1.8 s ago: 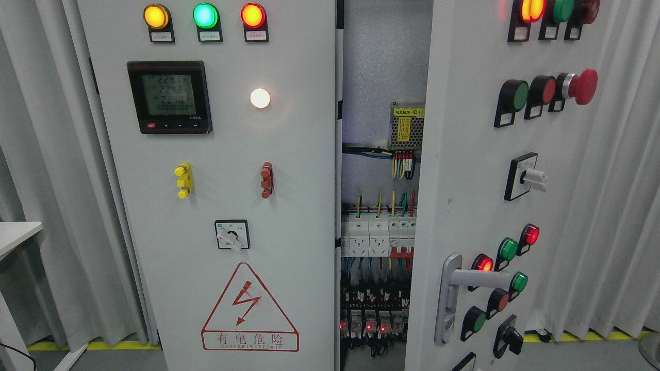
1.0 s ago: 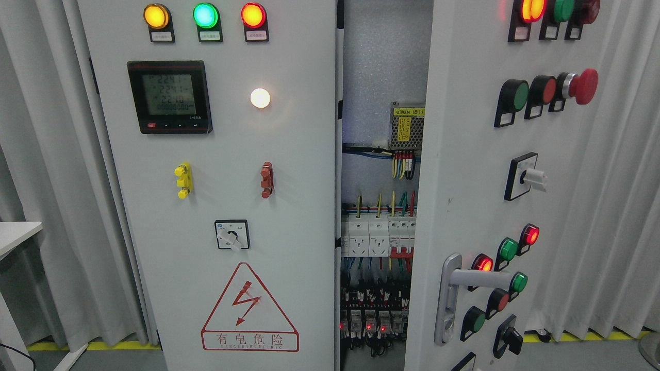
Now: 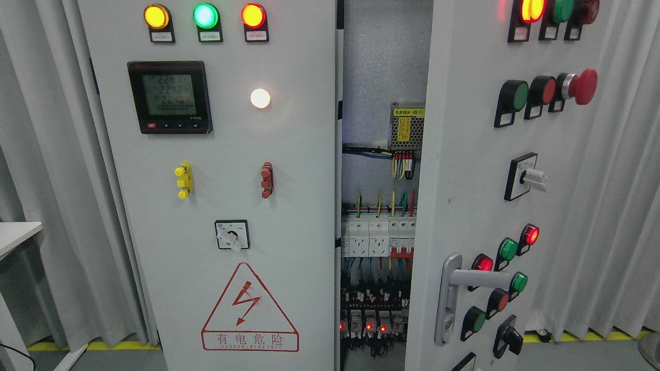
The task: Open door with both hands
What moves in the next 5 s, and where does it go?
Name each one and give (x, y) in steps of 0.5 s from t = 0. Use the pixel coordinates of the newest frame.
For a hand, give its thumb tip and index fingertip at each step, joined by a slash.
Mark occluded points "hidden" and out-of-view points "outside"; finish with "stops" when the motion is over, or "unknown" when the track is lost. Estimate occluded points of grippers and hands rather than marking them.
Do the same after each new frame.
grey cabinet door with handle and buttons: (497, 175) (497, 175) (497, 175) (497, 175) (497, 175) (497, 175) (497, 175) (497, 175) (497, 175) (505, 176) (546, 182)
left robot hand: outside outside (199, 369)/(259, 368) (189, 244)/(265, 249) (193, 161)/(291, 163) (235, 99)/(339, 110) (278, 105)/(370, 123) (321, 111)/(402, 137) (362, 115)/(432, 147) (398, 105)/(465, 138) (461, 91)/(534, 129)

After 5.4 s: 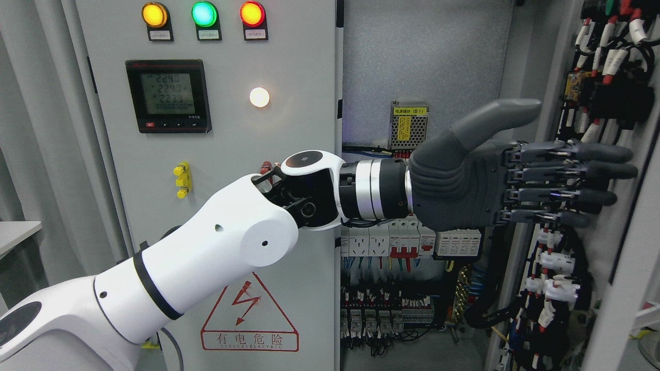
grey cabinet door with handle and buttons: (586, 188) (597, 193) (605, 196) stops
left robot hand: (537, 107)/(630, 155) (600, 131)/(649, 179) (646, 149)/(659, 196) (659, 156)/(659, 201) (659, 155)/(659, 200) (647, 152)/(659, 197) (577, 182)/(615, 218) (453, 264)/(499, 274) outside outside outside

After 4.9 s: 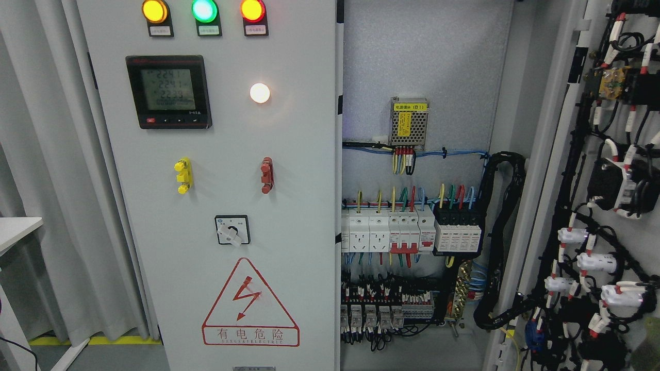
right robot hand: outside outside outside outside (422, 348)/(402, 299) (414, 283)/(394, 238) (406, 231)/(385, 195) (393, 207)/(369, 178) (383, 186)/(356, 165) (372, 175)/(341, 158) (365, 172)/(335, 160)

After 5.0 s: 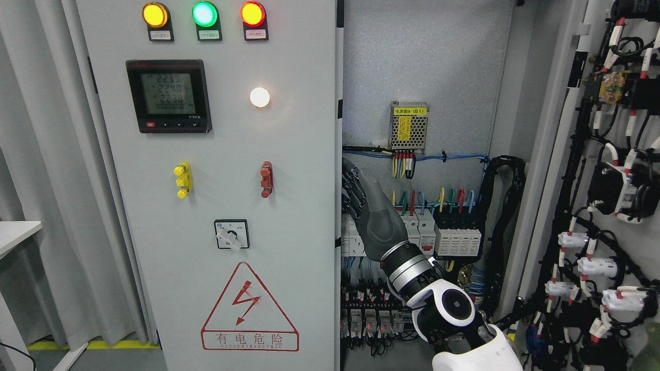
grey cabinet door with meter and warning sign: (228, 177) (228, 177) (228, 177) (228, 177) (228, 177) (228, 177) (227, 177) (226, 177) (226, 177) (225, 177) (214, 177)
right robot hand: (365, 172)/(335, 160) (369, 169)/(335, 158) (373, 168)/(332, 158) (372, 170)/(329, 162) (373, 171)/(328, 164) (374, 170)/(328, 163) (375, 170)/(328, 163) (378, 169)/(329, 161) (383, 169)/(333, 159) stops

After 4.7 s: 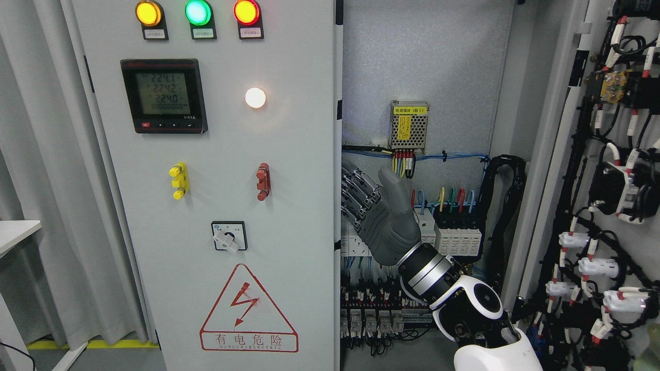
grey cabinet door with meter and warning sign: (225, 177) (206, 177) (176, 178) (103, 181) (76, 183) (73, 183) (73, 183) (73, 183) (72, 185) (64, 192) (60, 197)
right robot hand: (385, 171)/(334, 159) (385, 176)/(332, 162) (382, 181)/(328, 166) (363, 191)/(307, 175) (326, 222)/(266, 209) (285, 268)/(219, 256) (248, 303)/(177, 294) (211, 331)/(138, 327) (176, 356)/(103, 355) (154, 358)/(90, 357) (137, 346)/(77, 346)

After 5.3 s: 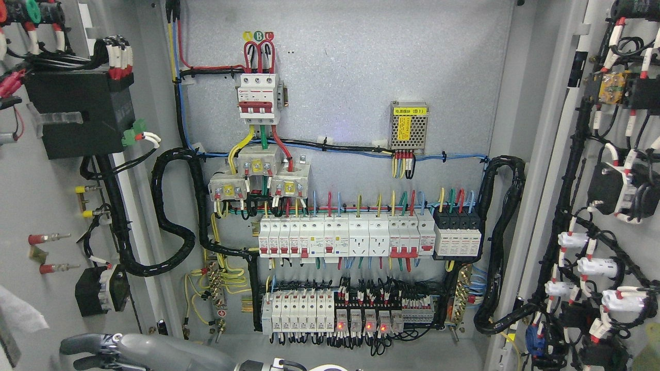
right robot hand: (123, 341)/(63, 345) (101, 357)/(48, 359) (88, 368)/(37, 370) (79, 363)/(24, 369) (70, 359)/(10, 368) (66, 363)/(8, 370) (104, 343)/(42, 347) (177, 336)/(101, 324) (267, 358)/(206, 323) outside outside

